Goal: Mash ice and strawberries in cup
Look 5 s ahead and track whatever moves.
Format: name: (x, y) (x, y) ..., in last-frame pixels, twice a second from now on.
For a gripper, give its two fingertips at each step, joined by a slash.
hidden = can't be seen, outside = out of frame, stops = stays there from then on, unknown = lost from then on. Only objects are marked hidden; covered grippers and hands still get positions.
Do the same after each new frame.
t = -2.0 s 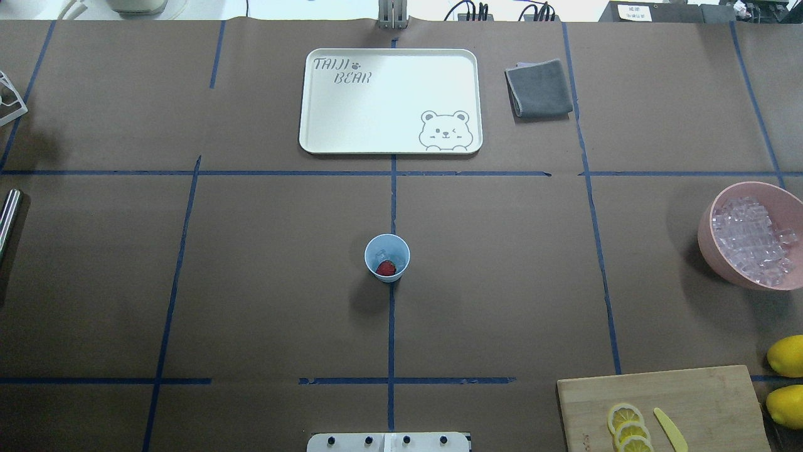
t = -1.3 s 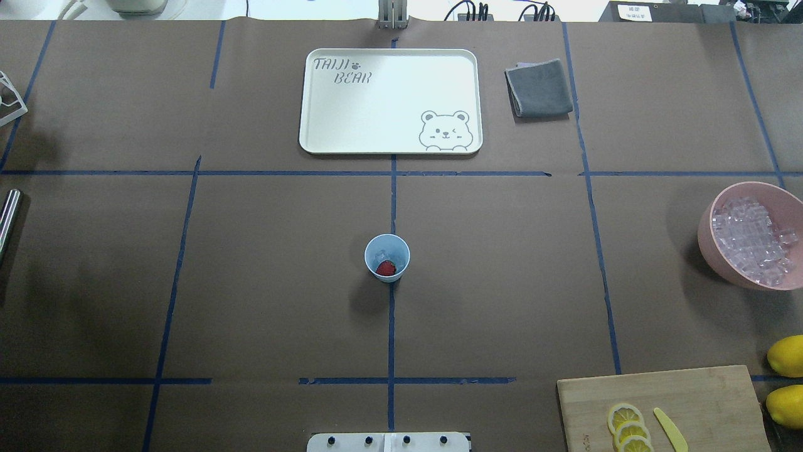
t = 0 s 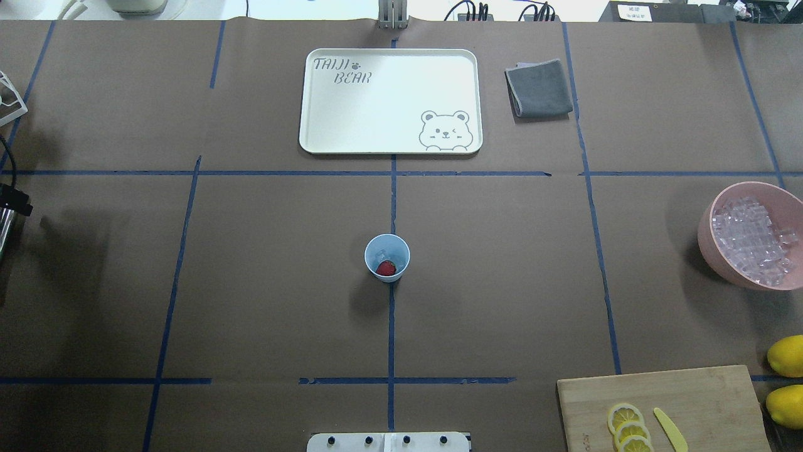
steel muddler with black tip: (2, 236) (3, 235) (11, 227) (44, 200) (126, 161) (214, 132) (323, 155) (375, 185) (377, 201) (379, 218) (379, 224)
robot's left gripper: outside/(28, 210) outside/(26, 212) (13, 204)/(26, 206) (46, 164)/(59, 168) (125, 102)/(134, 109) (226, 93)/(233, 103) (338, 115)/(346, 130) (379, 152)/(388, 169) (375, 168)/(384, 185) (384, 194)/(392, 211) (383, 199)/(391, 215)

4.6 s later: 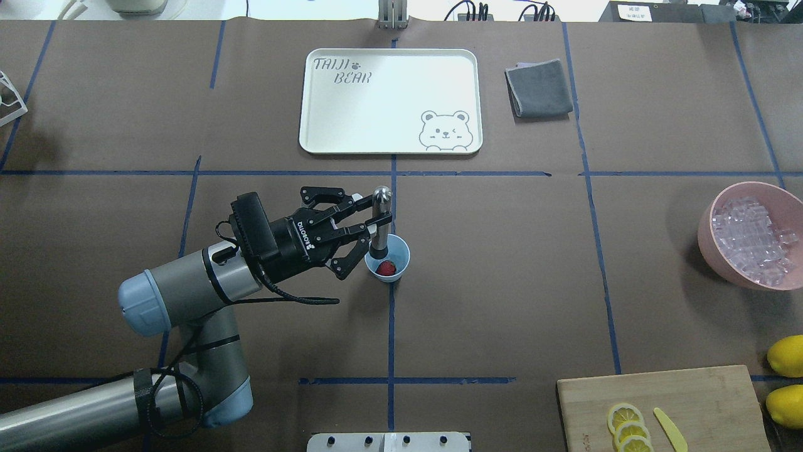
steel muddler with black tip: (380, 222) (379, 226) (380, 236) (383, 233) (390, 211) (399, 200) (389, 190) (350, 179) (290, 176) (190, 179) (96, 169)
robot's left gripper: (384, 196)/(393, 213) (382, 200)/(391, 216) (384, 211)/(392, 227) (385, 208)/(394, 224) (391, 185)/(401, 202) (407, 170)/(418, 187) (407, 156)/(418, 173) (375, 144)/(386, 160) (311, 146)/(322, 161) (215, 147)/(227, 161) (119, 129)/(133, 141)

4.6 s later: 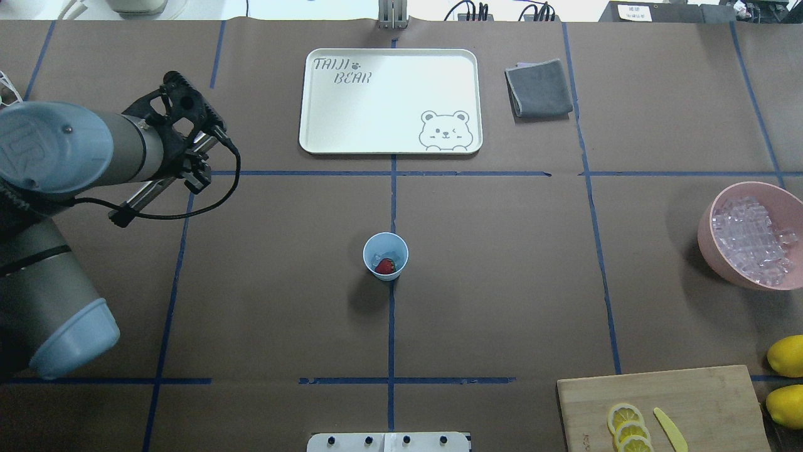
steel muddler with black tip: (163, 180) (75, 166) (22, 170) (4, 195) hidden hidden hidden hidden (2, 245) stops
robot's left gripper: (189, 142)/(201, 156) (95, 127)/(111, 138) (26, 139)/(43, 146) outside/(18, 180) outside/(13, 201) outside/(5, 213) outside/(7, 216) outside/(25, 215) outside/(40, 214) outside outside

